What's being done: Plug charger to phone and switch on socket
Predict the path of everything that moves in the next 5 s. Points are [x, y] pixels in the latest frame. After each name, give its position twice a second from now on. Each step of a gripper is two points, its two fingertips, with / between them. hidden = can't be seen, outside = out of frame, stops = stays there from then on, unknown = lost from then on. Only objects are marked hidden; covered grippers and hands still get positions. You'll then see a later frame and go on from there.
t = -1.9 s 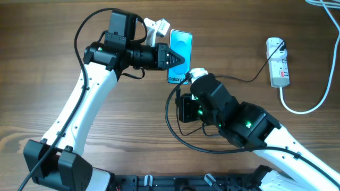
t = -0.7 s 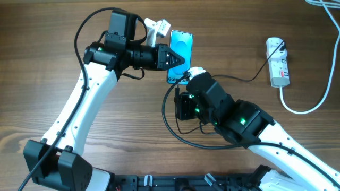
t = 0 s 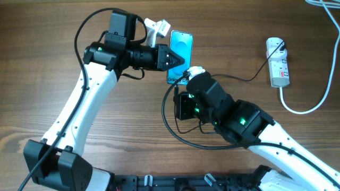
blue-screen smartphone: [180, 58] [181, 58] [180, 59] [179, 59] [179, 59] [179, 58] [178, 57] [175, 58] [167, 64] [168, 74] [170, 76]
black charger cable plug: [176, 90] [177, 90] [176, 91] [176, 91] [176, 91] [175, 90] [174, 89] [172, 89] [166, 93] [168, 98] [169, 99]
robot's left gripper: [183, 61]/[183, 61] [184, 62]/[184, 62] [183, 62]/[183, 62] [183, 62]/[183, 62] [183, 63]/[183, 63] [182, 62]/[182, 62] [181, 61]/[181, 61] [180, 63]/[180, 63] [164, 67]/[164, 67] [173, 78]/[174, 78] [174, 79]/[174, 79]
robot's right gripper: [175, 98]/[176, 98] [175, 98]/[176, 98] [176, 98]/[176, 98] [175, 98]/[175, 98] [175, 97]/[175, 97] [175, 96]/[176, 96] [174, 94]/[174, 94] [171, 84]/[182, 82] [171, 90]/[199, 88] [169, 97]/[197, 97] [167, 100]/[194, 100]

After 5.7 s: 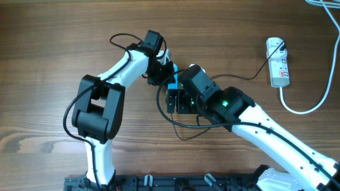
blue-screen smartphone: [172, 79] [169, 82] [166, 85] stops
black charger cable plug: [172, 100] [169, 104] [167, 106] stops
robot's left gripper: [174, 82]/[176, 82] [166, 86]/[173, 84] [155, 88]/[176, 85] [140, 80]/[164, 75] [119, 57]/[145, 48] stops
robot's right gripper: [167, 100]/[194, 100] [168, 100]/[195, 101] [170, 103]/[198, 104] [174, 107]/[202, 105] [243, 58]/[272, 69] [312, 41]/[338, 62] [313, 57]/[334, 76] [299, 60]/[318, 77] [290, 62]/[308, 79] [290, 60]/[307, 77] [287, 61]/[304, 78]

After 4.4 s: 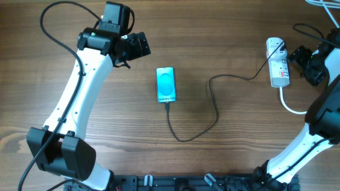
robot's right gripper: [290, 60]/[307, 77] [287, 62]/[304, 78] [286, 61]/[303, 78] [286, 61]/[302, 78] [284, 61]/[300, 77] [283, 64]/[300, 81] [305, 57]/[323, 79] [283, 61]/[308, 80] [272, 105]/[293, 123] [272, 110]/[287, 133] [266, 99]/[287, 114]

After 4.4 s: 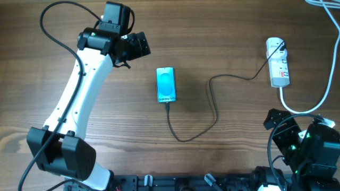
robot's right gripper: [271, 110]/[287, 133] [270, 106]/[288, 126] [234, 103]/[261, 93] [232, 104]/[261, 92] [236, 101]/[264, 93] [241, 99]/[269, 96] stops

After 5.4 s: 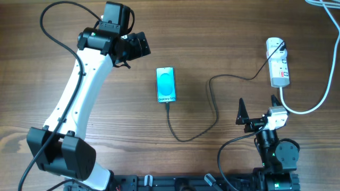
robot's left gripper: [118, 57]/[145, 48] [116, 68]/[142, 60] [114, 80]/[141, 76] [107, 98]/[134, 97] [103, 104]/[131, 108] [100, 104]/[128, 107] [98, 98]/[126, 103] [94, 94]/[124, 99] [95, 95]/[124, 100] [94, 100]/[122, 102] [86, 102]/[115, 101]

